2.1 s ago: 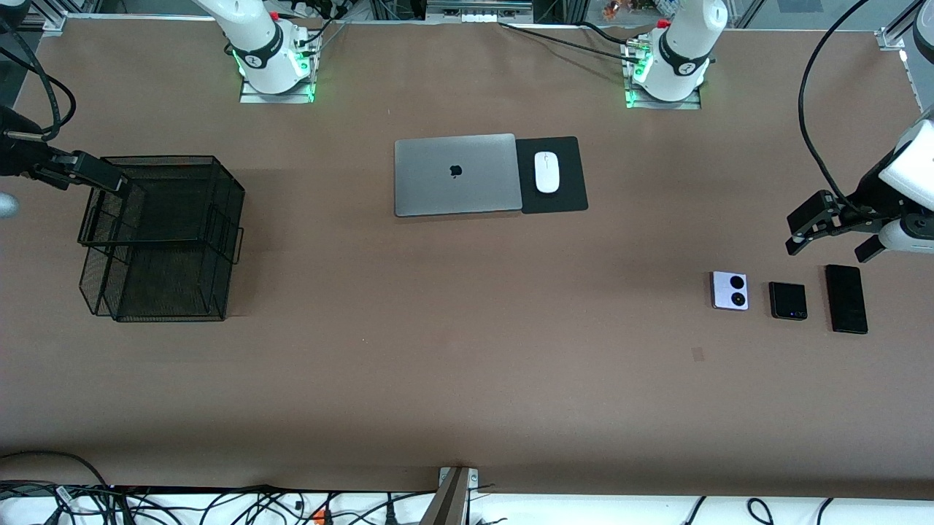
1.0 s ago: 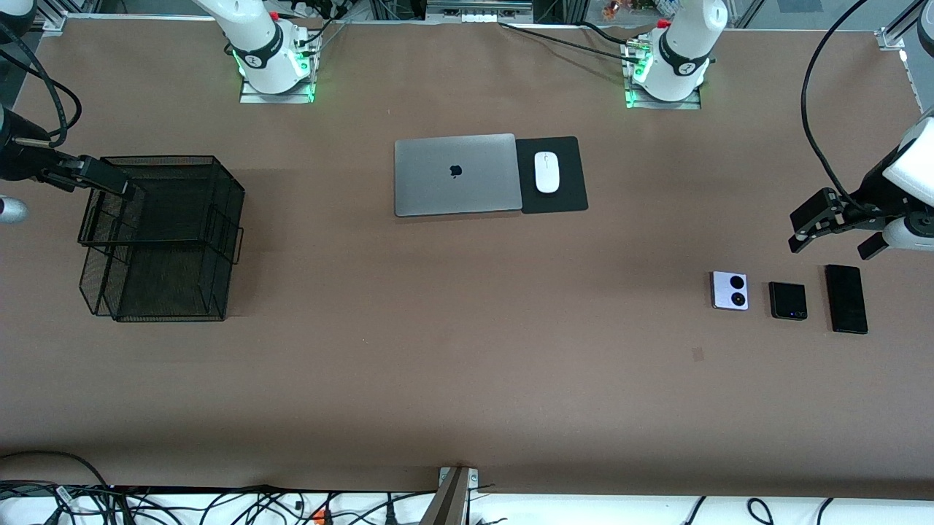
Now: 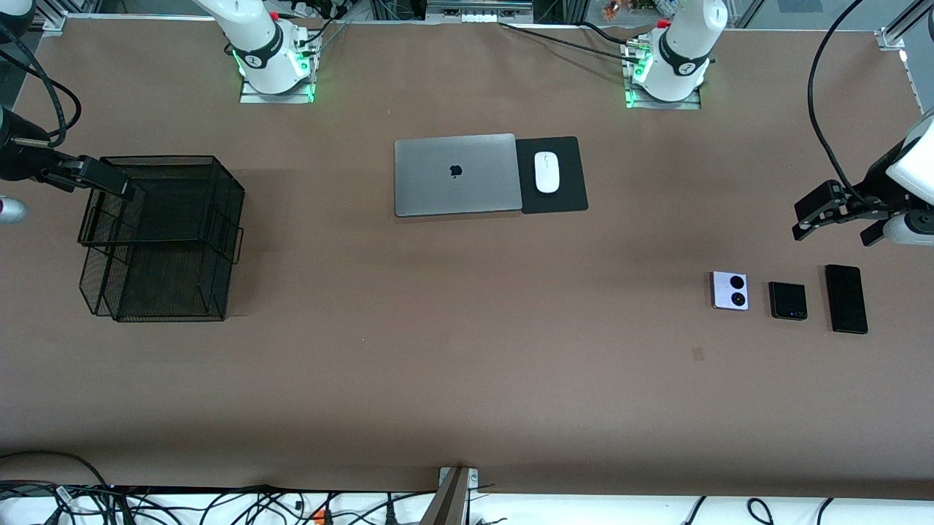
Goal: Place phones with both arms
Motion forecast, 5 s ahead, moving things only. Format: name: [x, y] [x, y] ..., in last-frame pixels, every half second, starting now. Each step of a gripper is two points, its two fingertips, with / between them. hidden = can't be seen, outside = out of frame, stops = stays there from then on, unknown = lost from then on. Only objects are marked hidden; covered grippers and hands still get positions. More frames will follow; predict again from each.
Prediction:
robot's left gripper: [796, 236]/[859, 240] [785, 260]/[842, 262] [764, 300]/[815, 303] [755, 298]/[804, 305] [735, 291]/[779, 300] [726, 294]/[765, 302] [727, 293]/[765, 295] [708, 294]/[745, 295] [711, 292]/[750, 295] [708, 288]/[746, 292] [704, 286]/[742, 292]

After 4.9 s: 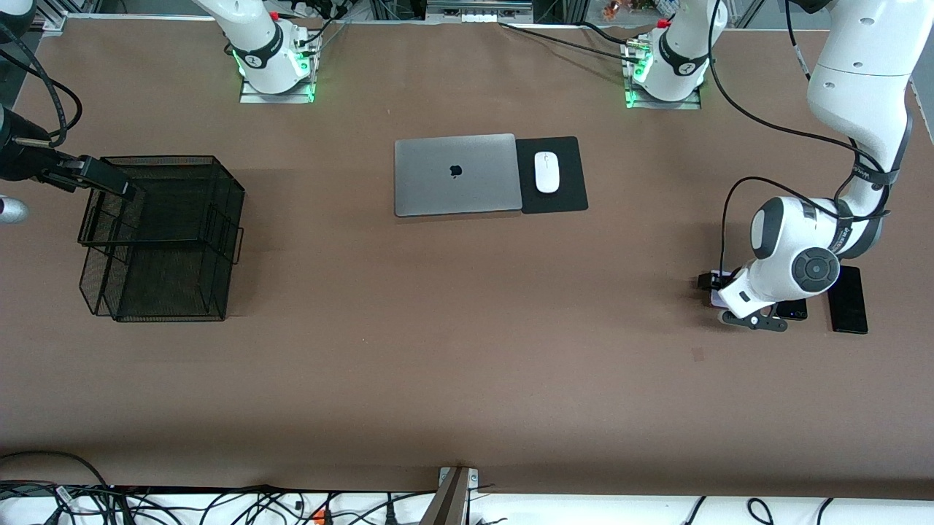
lavender folded phone: [728, 289] [728, 289] [728, 289] [702, 287] [675, 286] [648, 284] hidden [505, 276] [476, 276] [474, 295] [473, 300]
robot's left gripper: [704, 286]/[742, 292] [705, 285]/[743, 292] [709, 285]/[742, 292] [707, 284]/[740, 290] [706, 291]/[744, 296] [633, 283]/[669, 283] [542, 269]/[577, 266] [479, 272]/[512, 271] [444, 272]/[477, 272] [449, 295]/[482, 294] [446, 300]/[479, 298]

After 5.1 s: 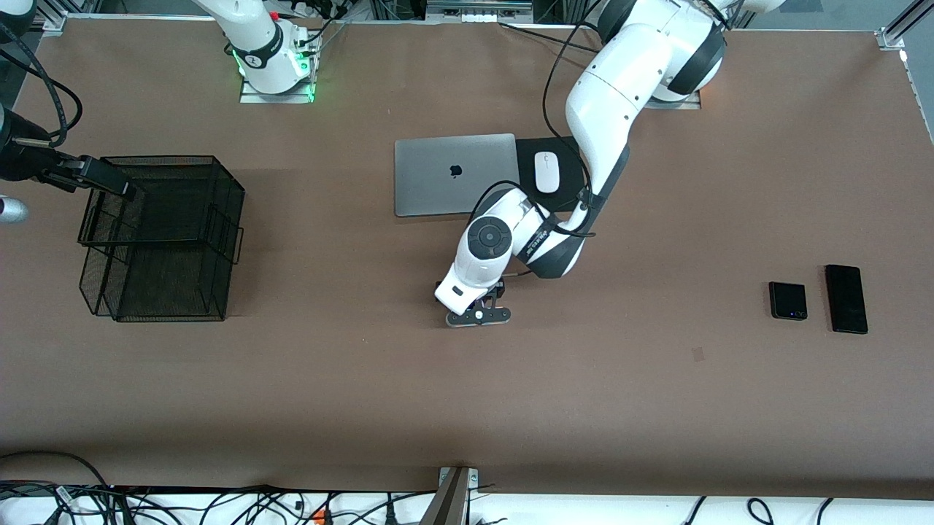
robot's left gripper: [446, 300]/[479, 297] [448, 303]/[481, 297] [448, 299]/[485, 290] [472, 290]/[514, 285] [537, 296]/[580, 302] [641, 314]/[686, 326] [711, 329]/[759, 342] [772, 332]/[819, 345] [802, 320]/[848, 332] [799, 314]/[843, 324] [792, 304]/[832, 311]
robot's right gripper: [77, 188]/[131, 196] [77, 188]/[131, 196] [77, 188]/[131, 196] [76, 188]/[130, 196] [90, 188]/[144, 194] [142, 191]/[197, 196] [260, 228]/[312, 227] [377, 267]/[425, 263] [429, 300]/[471, 298] [440, 305]/[479, 299] [445, 308]/[483, 302]

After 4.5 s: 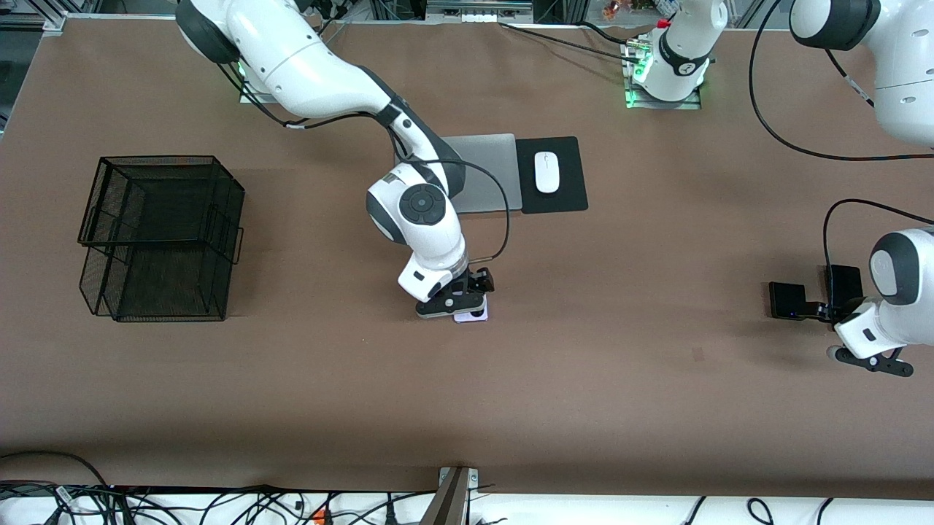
lavender folded phone: [470, 302] [470, 302] [470, 302] [470, 302] [470, 302] [470, 302] [470, 303] [470, 303] [419, 300] [299, 285] [168, 256]
small black folded phone: [788, 300] [788, 300] [788, 300] [788, 300] [788, 300] [789, 300] [790, 300] [791, 300] [792, 301] [794, 302] [766, 316]
robot's left gripper: [800, 314]/[843, 324] [793, 304]/[833, 311] [784, 307]/[822, 311] [779, 312]/[818, 315] [774, 306]/[812, 309] [775, 302]/[812, 304] [775, 301]/[812, 303] [772, 301]/[809, 303] [773, 302]/[803, 304] [775, 302]/[806, 304] [755, 319]/[787, 319]
robot's right gripper: [440, 304]/[480, 299] [445, 309]/[483, 302] [447, 306]/[485, 300] [448, 307]/[486, 301] [449, 307]/[487, 300] [450, 306]/[487, 299] [449, 306]/[486, 299] [452, 308]/[484, 302] [420, 303]/[457, 302] [280, 284]/[326, 288] [123, 253]/[172, 257]

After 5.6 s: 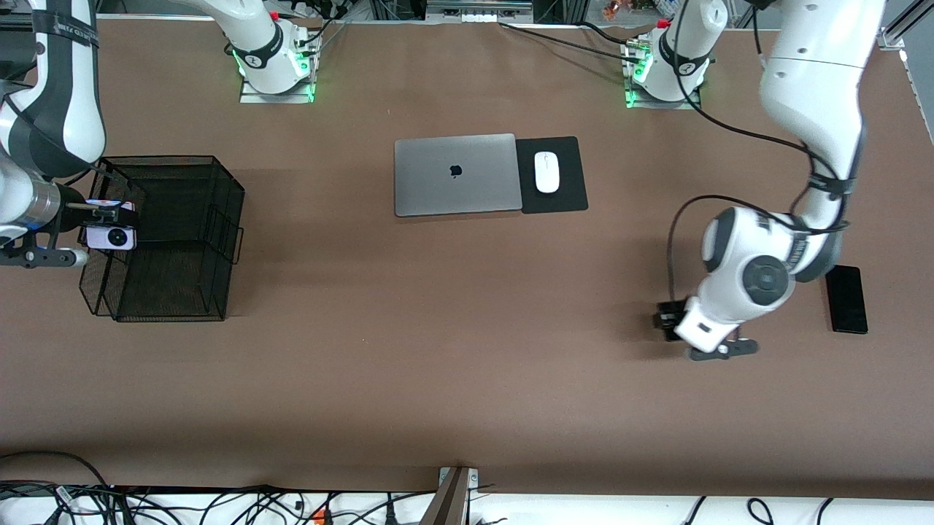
lavender folded phone: [111, 225] [121, 216] [122, 210] [124, 209] [127, 208] [133, 207] [134, 207] [134, 207] [134, 207] [134, 207] hidden
small black folded phone: [679, 321] [601, 305] hidden hidden hidden hidden hidden hidden [451, 287] stops
robot's left gripper: [660, 324]/[693, 320] [589, 304]/[622, 302] [538, 287]/[571, 288] [505, 287]/[537, 287] [472, 282]/[504, 281] [457, 288]/[488, 285] [440, 286]/[471, 282] [431, 287]/[461, 283] [430, 290]/[466, 285] [439, 292]/[477, 285] [503, 305]/[544, 306]
robot's right gripper: [91, 223]/[134, 225] [103, 213]/[141, 214] [105, 205]/[140, 207] [108, 206]/[144, 207] [109, 205]/[144, 207] [105, 204]/[146, 206] [82, 202]/[128, 204] [80, 210]/[131, 213] [92, 218]/[143, 222] [107, 220]/[159, 222] [169, 225]/[223, 222]

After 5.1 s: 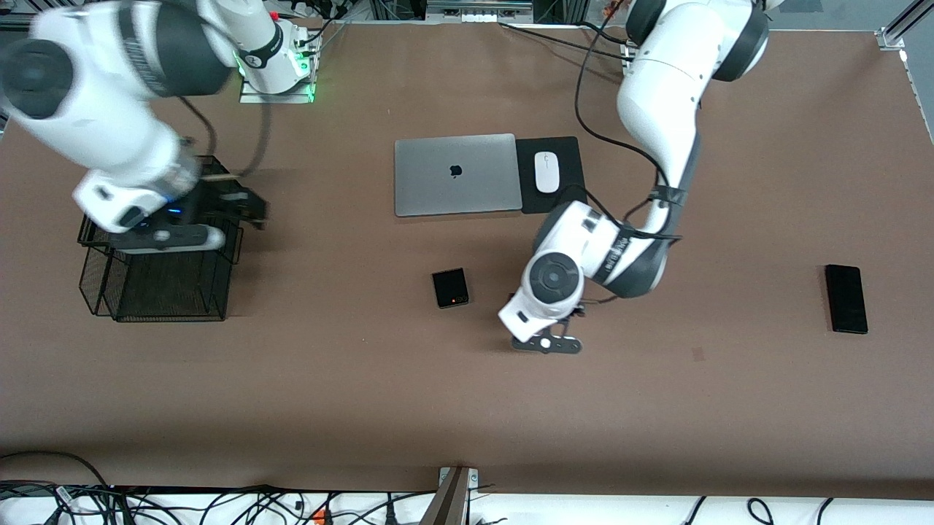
small black folded phone: [451, 287] [451, 287] [451, 287] [451, 287] [451, 287] [451, 287] [451, 288] [451, 289] [452, 289] [373, 279] [311, 271]
robot's left gripper: [524, 308]/[565, 311] [603, 321]/[645, 332] [679, 339]/[721, 355] [764, 348]/[811, 359] [844, 346]/[893, 351] [847, 341]/[893, 346] [862, 335]/[903, 336] [849, 332]/[888, 331] [850, 322]/[892, 327] [829, 310]/[868, 317] [834, 304]/[872, 311]
robot's right gripper: [206, 228]/[260, 226] [366, 274]/[413, 273] [419, 298]/[461, 295] [427, 301]/[467, 296] [435, 296]/[473, 290] [434, 297]/[471, 290] [432, 297]/[469, 289] [432, 295]/[469, 288] [437, 296]/[467, 290] [397, 297]/[432, 294] [238, 253]/[281, 256]

